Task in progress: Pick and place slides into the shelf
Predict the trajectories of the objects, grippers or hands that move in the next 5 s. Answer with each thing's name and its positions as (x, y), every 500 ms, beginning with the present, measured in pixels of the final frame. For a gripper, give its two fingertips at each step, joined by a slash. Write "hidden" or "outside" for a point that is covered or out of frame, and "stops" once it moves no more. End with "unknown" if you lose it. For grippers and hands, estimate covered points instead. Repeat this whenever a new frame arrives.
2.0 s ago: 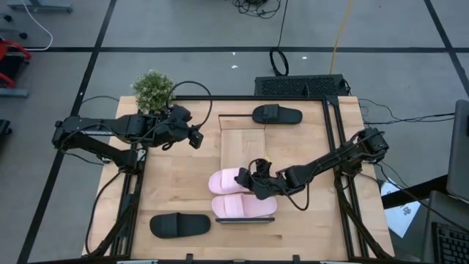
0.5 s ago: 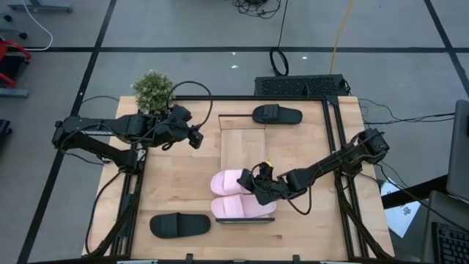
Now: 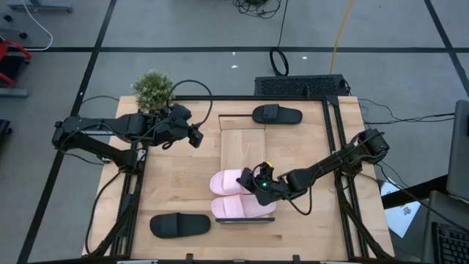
pink slide: (241, 182) (245, 181) (244, 181) (242, 180) (241, 178) (242, 181) (242, 187) (242, 188) (242, 188) (242, 192) (241, 193)
pink slide: (244, 206) (244, 206) (244, 206) (244, 206) (244, 206) (244, 208) (245, 212) (245, 213) stops
wooden shelf with black frame: (243, 171) (243, 171) (243, 171) (243, 171) (243, 171) (243, 173) (244, 177) (244, 177) stops
robot's right gripper: (237, 180)/(237, 180) (240, 180)/(240, 180) (239, 183)/(239, 183) (236, 176)/(236, 176) (237, 176)/(237, 176) (235, 183)/(235, 183) (237, 191)/(237, 191) (237, 190)/(237, 190) (237, 191)/(237, 191) (237, 195)/(237, 196) (235, 197)/(236, 199)

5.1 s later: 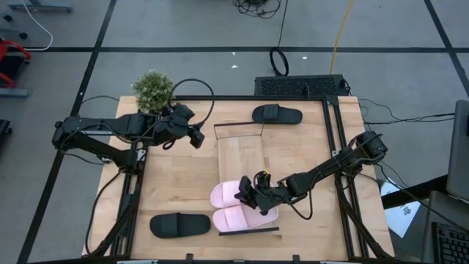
robot's left gripper: (195, 114)/(204, 122) (195, 115)/(204, 122) (195, 115)/(204, 122) (195, 115)/(204, 122) (195, 115)/(204, 122) (195, 115)/(204, 122) (204, 125)/(212, 132) (209, 141)/(217, 147) (219, 143)/(226, 150) (219, 140)/(226, 147) (217, 133)/(224, 140)
robot's right gripper: (235, 198)/(237, 201) (234, 199)/(237, 202) (235, 201)/(237, 203) (235, 201)/(238, 203) (245, 196)/(248, 198) (265, 178)/(268, 180) (266, 149)/(270, 148) (280, 129)/(284, 127) (284, 119)/(287, 117) (288, 119)/(291, 117) (288, 119)/(291, 117)

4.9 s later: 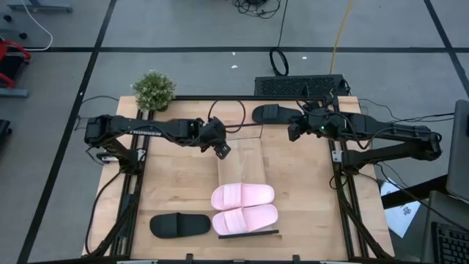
robot's left gripper: (218, 134)/(225, 141) (217, 129)/(224, 136) (220, 127)/(227, 134) (223, 125)/(229, 132) (224, 124)/(231, 132) (225, 124)/(232, 132) (227, 124)/(234, 132) (227, 124)/(233, 132) (215, 123)/(221, 130) stops
robot's right gripper: (288, 119)/(291, 117) (288, 119)/(291, 117) (287, 118)/(291, 116) (287, 118)/(291, 116) (287, 118)/(291, 116) (287, 118)/(291, 117) (287, 118)/(291, 117) (289, 124)/(292, 122) (281, 118)/(284, 117) (274, 115)/(279, 115) (272, 114)/(277, 114)

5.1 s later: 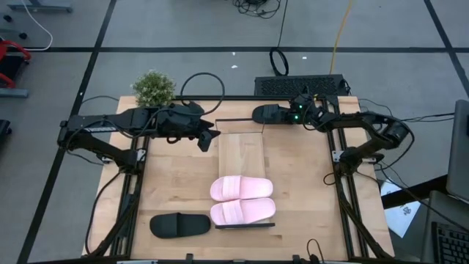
black slide: (277, 114) (276, 110) (280, 93) (285, 83) (264, 117) (246, 143) (242, 144) (242, 140) (234, 141) (240, 139) (240, 138)
robot's left gripper: (214, 125)/(220, 132) (214, 125)/(220, 133) (213, 126)/(219, 133) (211, 123)/(218, 131) (193, 120)/(201, 128) (174, 107)/(183, 115) stops
robot's right gripper: (270, 114)/(276, 114) (272, 109)/(273, 110) (278, 90)/(279, 90) (290, 80)/(290, 80) (265, 117)/(265, 117) (246, 142)/(246, 142) (237, 140)/(237, 140) (239, 137)/(239, 137) (231, 138)/(231, 138) (235, 137)/(235, 137) (236, 134)/(236, 134)

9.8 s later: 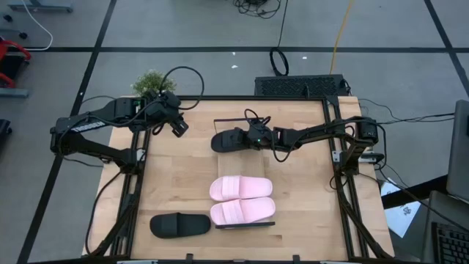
robot's left gripper: (175, 104)/(183, 113) (175, 104)/(183, 113) (175, 104)/(183, 113) (175, 104)/(183, 113) (175, 105)/(183, 114) (178, 116)/(186, 125) (162, 164)/(171, 169) (161, 214)/(172, 213) (159, 219)/(169, 219) (161, 225)/(171, 226) (169, 225)/(178, 225)
robot's right gripper: (230, 137)/(232, 138) (231, 138)/(233, 139) (232, 138)/(234, 140) (232, 138)/(234, 139) (239, 137)/(241, 138) (246, 125)/(248, 125) (251, 120)/(253, 119) (258, 120)/(260, 118) stops

